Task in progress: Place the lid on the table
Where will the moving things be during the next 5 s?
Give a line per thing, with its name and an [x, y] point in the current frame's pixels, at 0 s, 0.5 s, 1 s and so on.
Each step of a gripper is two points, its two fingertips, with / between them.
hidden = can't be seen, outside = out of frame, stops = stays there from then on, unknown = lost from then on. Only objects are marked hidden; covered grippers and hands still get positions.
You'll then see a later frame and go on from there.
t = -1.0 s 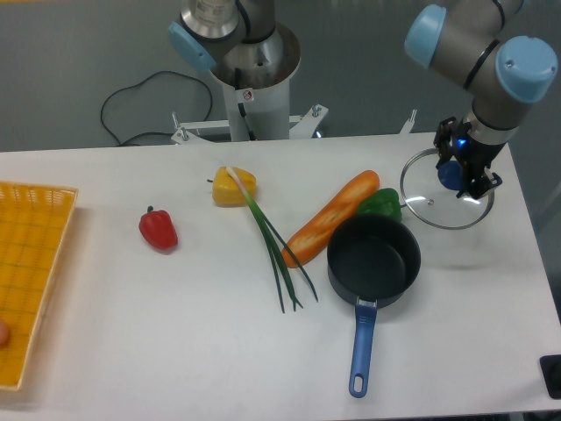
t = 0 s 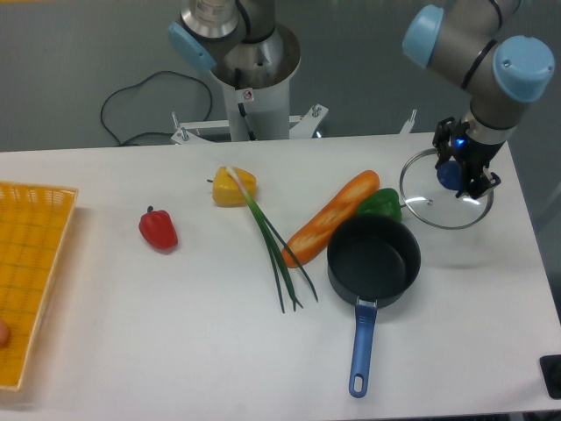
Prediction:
glass lid with blue knob: [446, 189] [451, 196] [458, 207] [465, 210] [466, 217] [464, 219] [462, 220] [460, 221] stops
gripper: [459, 194]/[441, 170] [463, 201]/[446, 176] [472, 213]/[455, 189] [478, 213]/[462, 189] [478, 223]/[462, 199] [476, 225]/[461, 202] [474, 225]/[459, 201] [470, 227]/[455, 203] stops

